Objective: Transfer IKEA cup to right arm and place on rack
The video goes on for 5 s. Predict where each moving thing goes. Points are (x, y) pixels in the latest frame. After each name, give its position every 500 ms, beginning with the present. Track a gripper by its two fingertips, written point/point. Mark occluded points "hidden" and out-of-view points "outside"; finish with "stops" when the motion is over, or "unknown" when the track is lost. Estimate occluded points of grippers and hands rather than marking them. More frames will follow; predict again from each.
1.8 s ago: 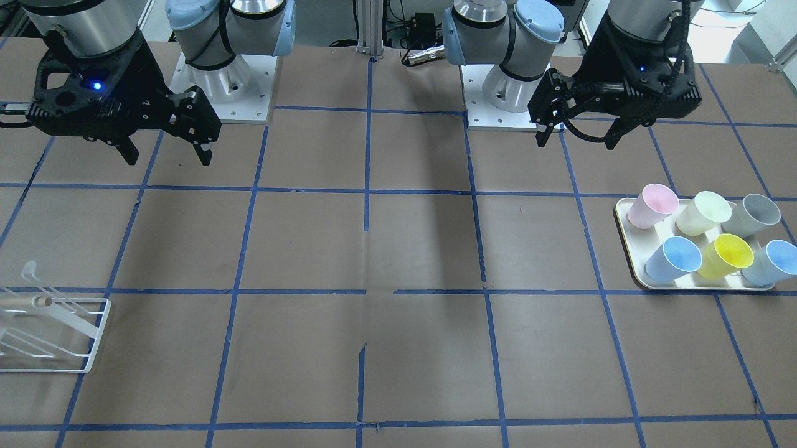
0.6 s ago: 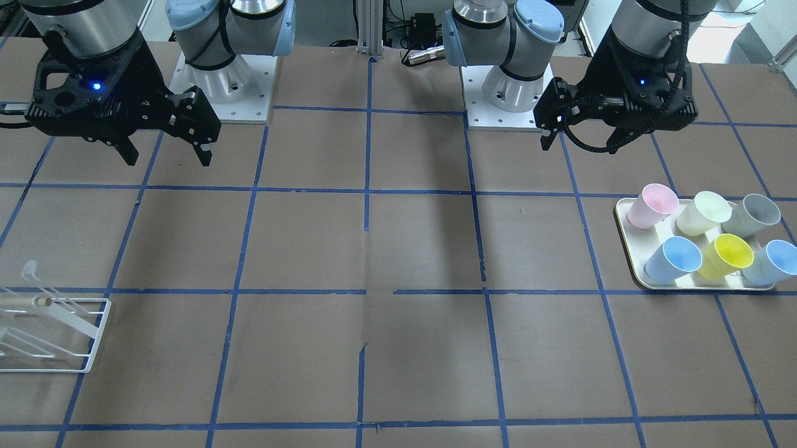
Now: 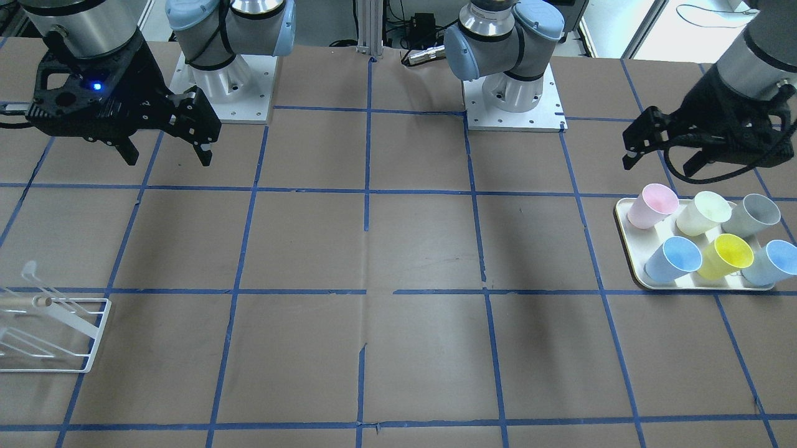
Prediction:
light blue cup: (674, 259) (674, 259) (674, 259) (674, 259) (674, 259) (674, 259) (674, 259) (673, 259) (674, 259) (679, 258) (631, 252)
robot's left gripper: (683, 174)/(627, 167) (752, 206)/(699, 197) (751, 241)/(703, 231) (747, 256)/(700, 245) (739, 267)/(695, 254) (731, 271)/(688, 258) (720, 273)/(679, 260) (712, 270)/(679, 260) (698, 267)/(685, 263) (695, 264)/(694, 264) (689, 253)/(687, 253)

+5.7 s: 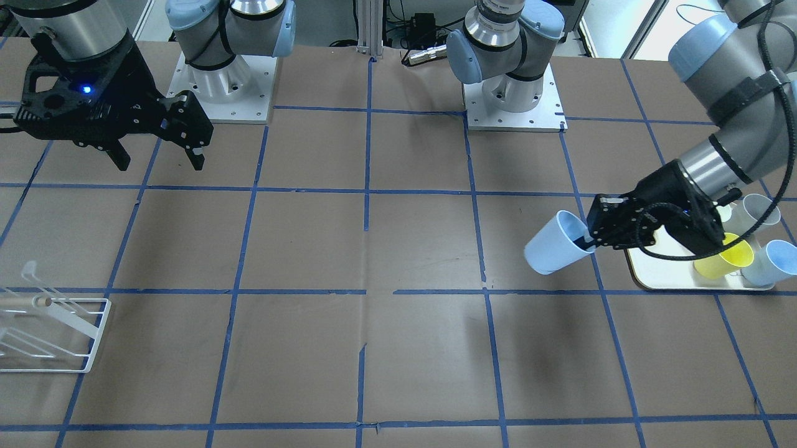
light blue cup: (557, 243) (461, 214) (401, 181) (345, 146) (309, 122) (301, 112) (292, 103) (292, 98) stops
robot's left gripper: (577, 251)/(576, 250) (475, 226)/(475, 226) (394, 186)/(394, 185) (341, 155)/(341, 154) (316, 137)/(316, 136) (304, 122)/(304, 121) (302, 122)/(301, 121) (301, 117)/(301, 116) (301, 117)/(301, 115) (301, 116)/(301, 115) (304, 126)/(302, 102)
robot's right gripper: (198, 164)/(132, 165) (177, 158)/(113, 160) (124, 144)/(76, 151) (105, 113)/(93, 131) (138, 104)/(141, 129) (187, 101)/(186, 131) (211, 105)/(218, 129) (251, 91)/(254, 114) (272, 84)/(273, 108) (280, 83)/(280, 102) (279, 81)/(279, 100)

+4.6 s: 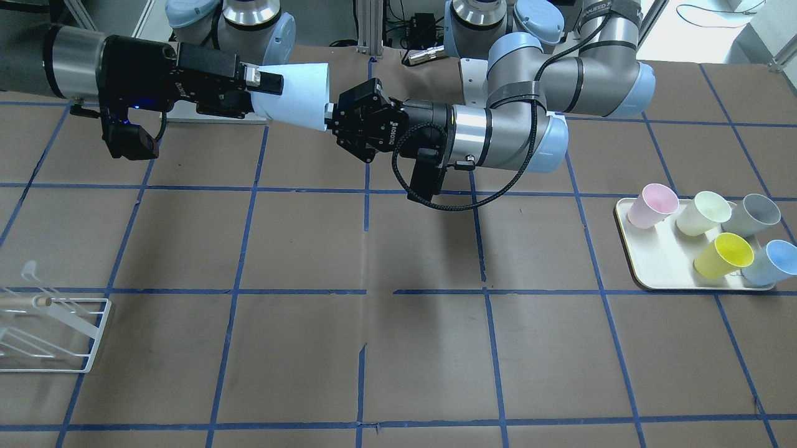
light blue cup: (293, 96) (289, 95) (286, 95) (233, 134) (166, 183) (85, 233) (49, 253) (13, 273) (12, 276) (10, 271) (13, 264)
robot's left gripper: (301, 116)/(301, 115) (306, 129)/(304, 98) (324, 146)/(317, 109) (355, 166)/(349, 130) (419, 219)/(406, 193) (500, 253)/(467, 247) (553, 235)/(502, 239) (586, 176)/(522, 179) (581, 169)/(520, 167) (582, 172)/(521, 168) (589, 170)/(528, 170)
robot's right gripper: (281, 83)/(281, 102) (279, 81)/(279, 100) (272, 82)/(273, 101) (255, 92)/(245, 112) (198, 154)/(169, 165) (94, 223)/(55, 226) (21, 264)/outside (12, 266)/outside (25, 262)/outside (23, 257)/outside (28, 248)/outside

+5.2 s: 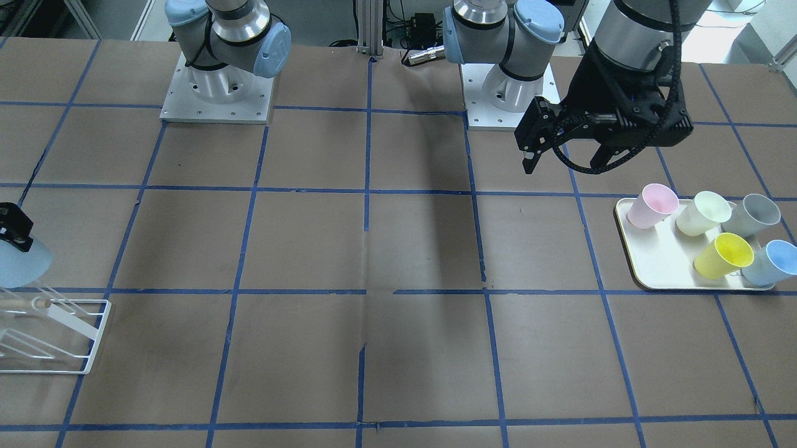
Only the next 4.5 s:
light blue cup: (17, 260) (28, 268) (38, 275) (41, 275) stops
robot's right gripper: (32, 246)/outside (44, 254)/(2, 253) (54, 266)/(14, 265) (57, 267)/(1, 266) (43, 233)/outside (48, 158)/outside (100, 147)/(31, 146) (196, 176)/(124, 178) (232, 177)/(162, 177) (229, 157)/(163, 156)

